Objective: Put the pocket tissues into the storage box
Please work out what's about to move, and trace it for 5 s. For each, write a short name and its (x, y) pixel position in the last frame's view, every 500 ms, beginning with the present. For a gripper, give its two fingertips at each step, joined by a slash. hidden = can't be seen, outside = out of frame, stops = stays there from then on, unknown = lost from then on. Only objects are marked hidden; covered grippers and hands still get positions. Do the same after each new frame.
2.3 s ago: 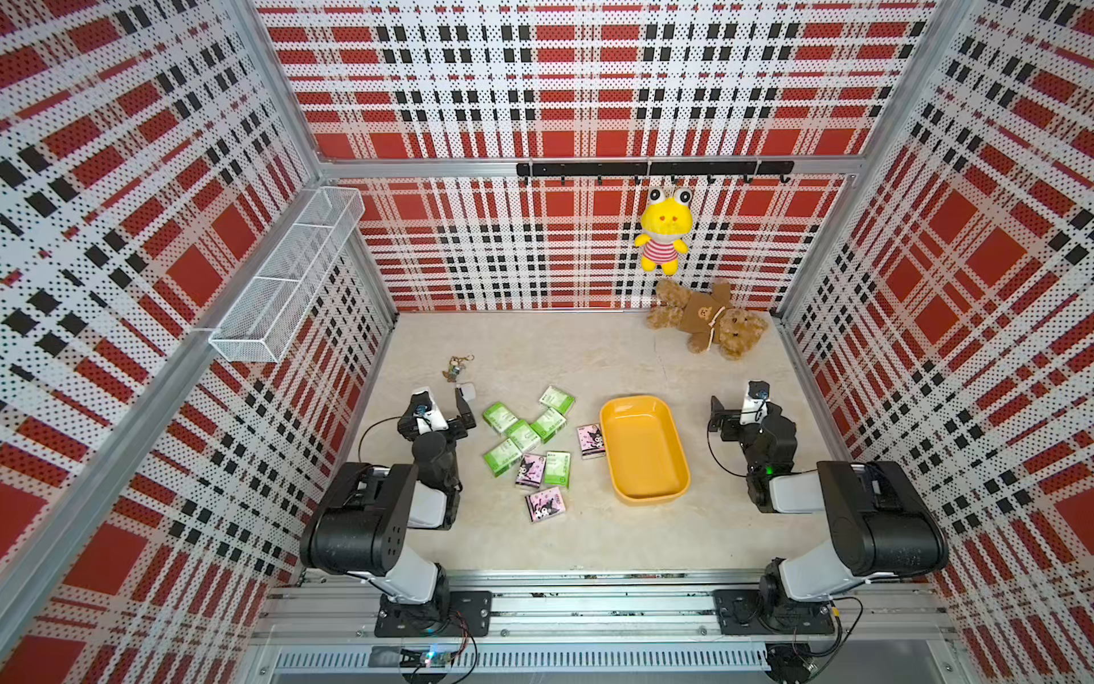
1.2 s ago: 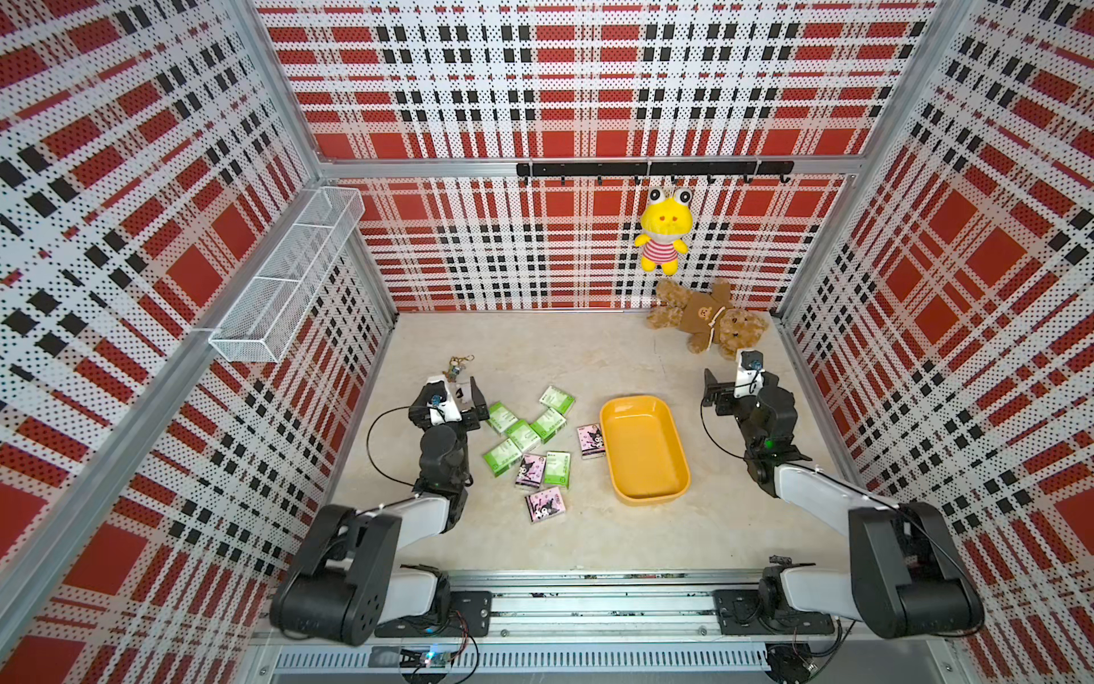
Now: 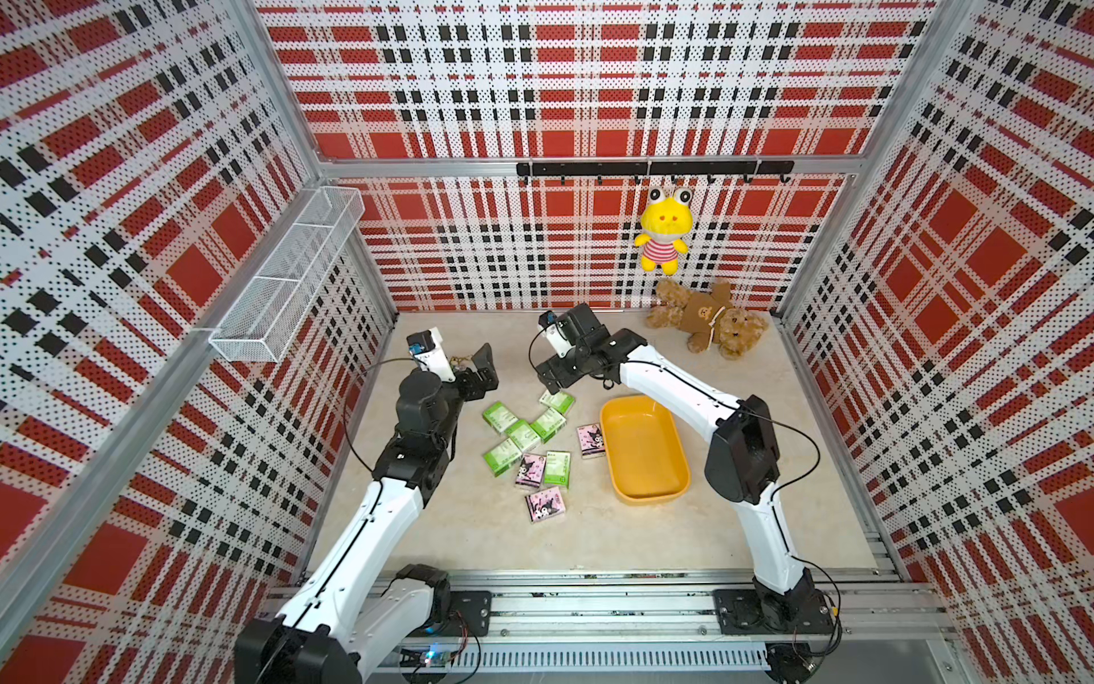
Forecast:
green tissue pack: (557, 400) (557, 400) (557, 400) (557, 400) (557, 400) (557, 399) (559, 397) (590, 356) (625, 397) (632, 420) (629, 429)
robot's right gripper: (539, 378)/(571, 356) (531, 395)/(560, 373) (532, 407)/(560, 386) (534, 407)/(561, 387) (542, 405)/(563, 387) (545, 405)/(564, 390) (549, 404)/(563, 392) (573, 351)/(590, 348) (613, 388)/(632, 388) (617, 422)/(637, 421) (614, 424)/(633, 423)

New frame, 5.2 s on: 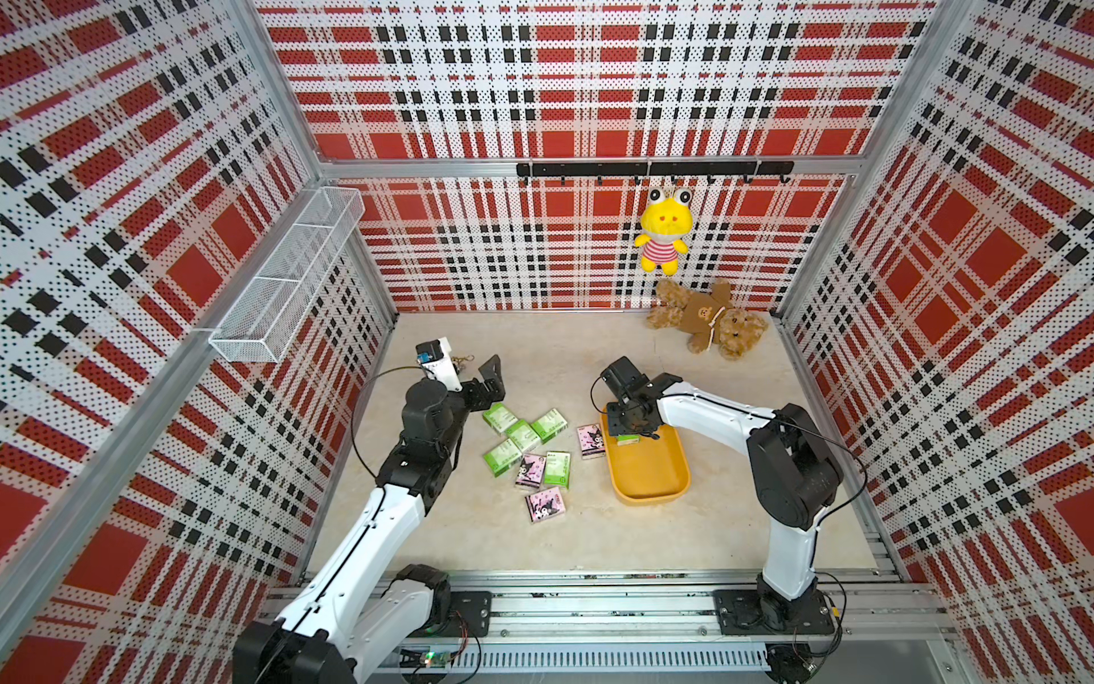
robot's right gripper: (612, 425)/(632, 424) (609, 430)/(629, 428) (604, 429)/(632, 427) (601, 417)/(633, 416) (608, 420)/(643, 425) (597, 417)/(630, 423) (597, 417)/(629, 424) (602, 420)/(632, 430) (598, 419)/(625, 431) (597, 417)/(625, 428) (583, 397)/(615, 397)

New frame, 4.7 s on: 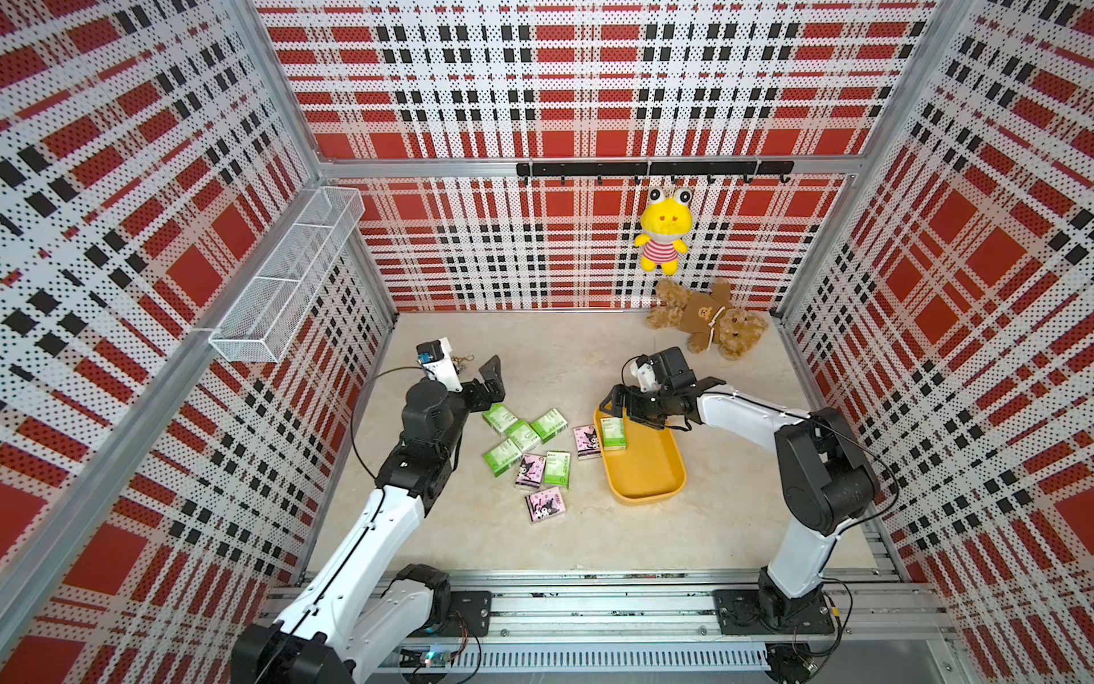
green tissue pack: (614, 433) (614, 433) (615, 434) (627, 435) (637, 437) stops
pink tissue pack: (586, 441) (586, 441) (586, 441) (588, 441) (588, 441) (587, 442) (585, 443) (586, 442) (585, 430) (616, 413) (665, 436)
robot's right gripper: (600, 409)/(630, 418) (553, 405)/(585, 400) (554, 427)/(590, 422) (566, 433)/(603, 426) (561, 439)/(599, 430) (566, 443)/(602, 434) (572, 438)/(595, 434) (571, 444)/(596, 437) (573, 439)/(592, 434) (613, 397)/(634, 398) (659, 442)/(680, 445)

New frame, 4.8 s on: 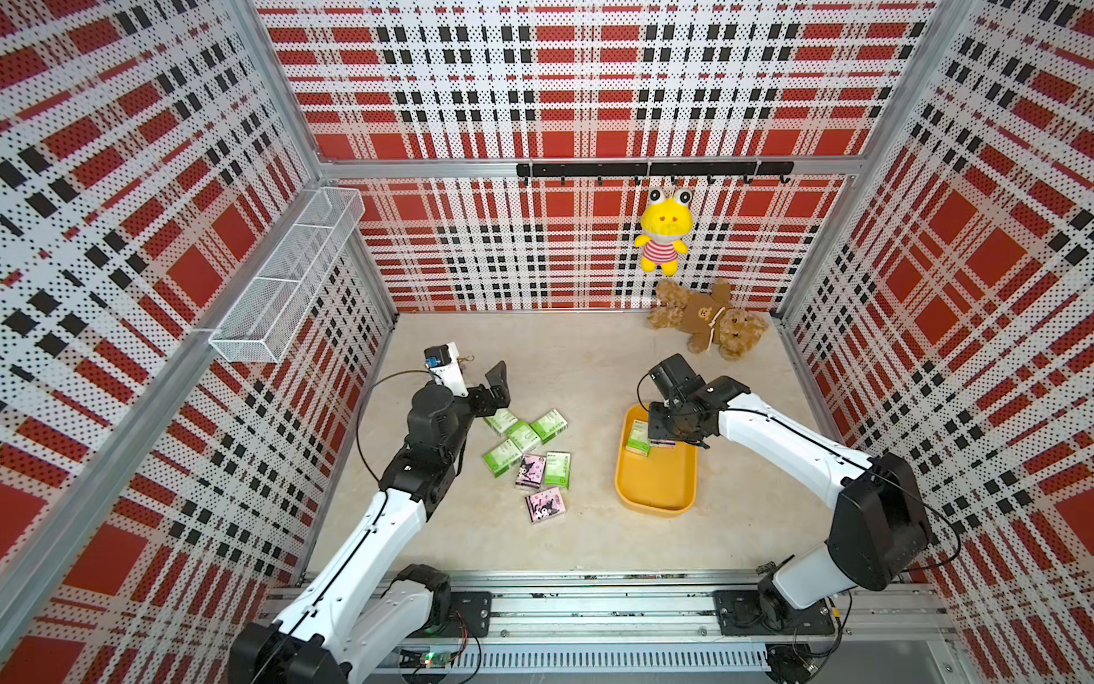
robot's right gripper: (650, 427)/(671, 429) (660, 440)/(681, 443) (654, 434)/(675, 436) (647, 430)/(675, 432) (645, 422)/(674, 425) (636, 455)/(666, 455) (638, 458)/(668, 458) (633, 449)/(663, 448) (634, 446)/(664, 445) (618, 425)/(650, 422) (552, 450)/(584, 439)

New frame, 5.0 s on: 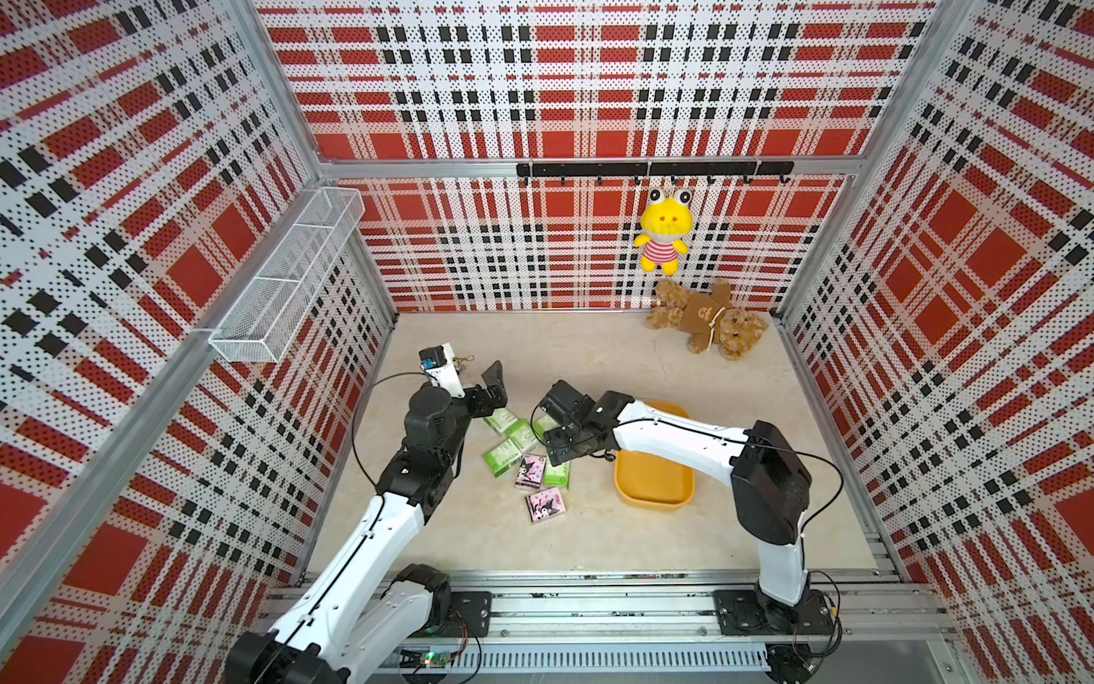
green tissue pack: (557, 469) (557, 469) (556, 470) (556, 472) (559, 470) (557, 469) (588, 421) (641, 420) (648, 452) (645, 468) (642, 469)
robot's right gripper: (552, 450)/(584, 439) (544, 462)/(577, 450) (545, 469)/(578, 458) (541, 473)/(574, 461) (546, 475)/(574, 465) (549, 470)/(566, 463) (574, 420)/(590, 416) (633, 429)/(650, 423) (640, 460)/(656, 455) (633, 468)/(650, 465) (631, 469)/(650, 469)

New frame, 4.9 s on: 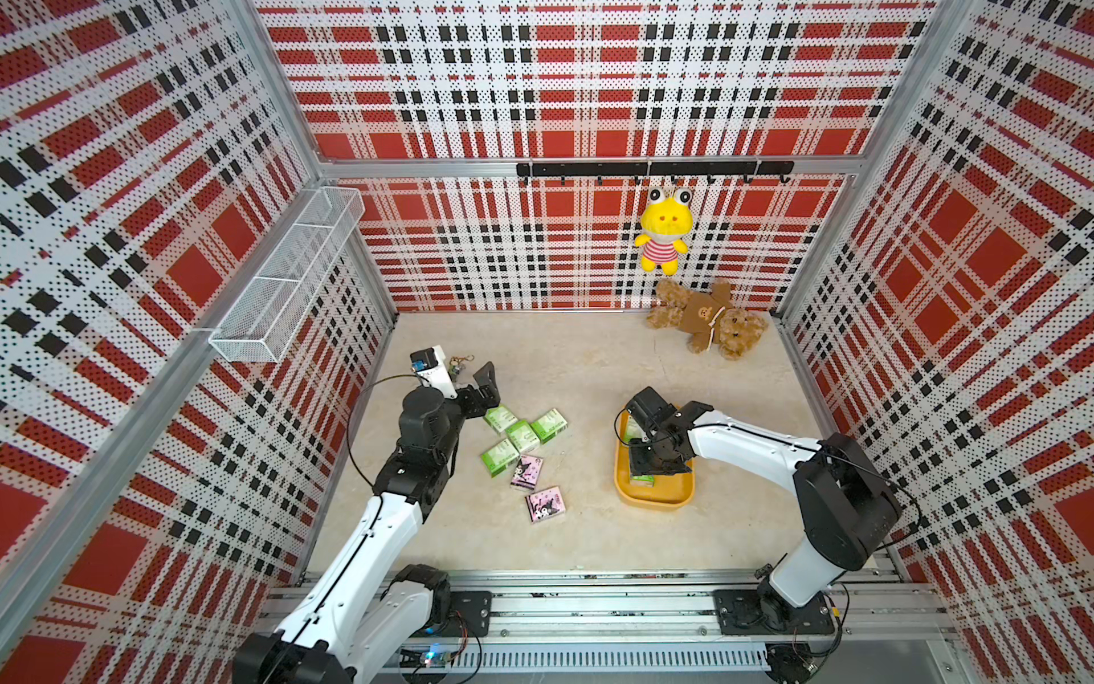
robot's right gripper: (632, 469)/(650, 469) (625, 461)/(645, 461) (622, 458)/(643, 459) (621, 453)/(649, 453) (619, 437)/(651, 438) (616, 447)/(652, 457) (623, 434)/(656, 451) (618, 436)/(649, 453) (618, 442)/(648, 460) (614, 439)/(643, 457) (615, 431)/(645, 447)

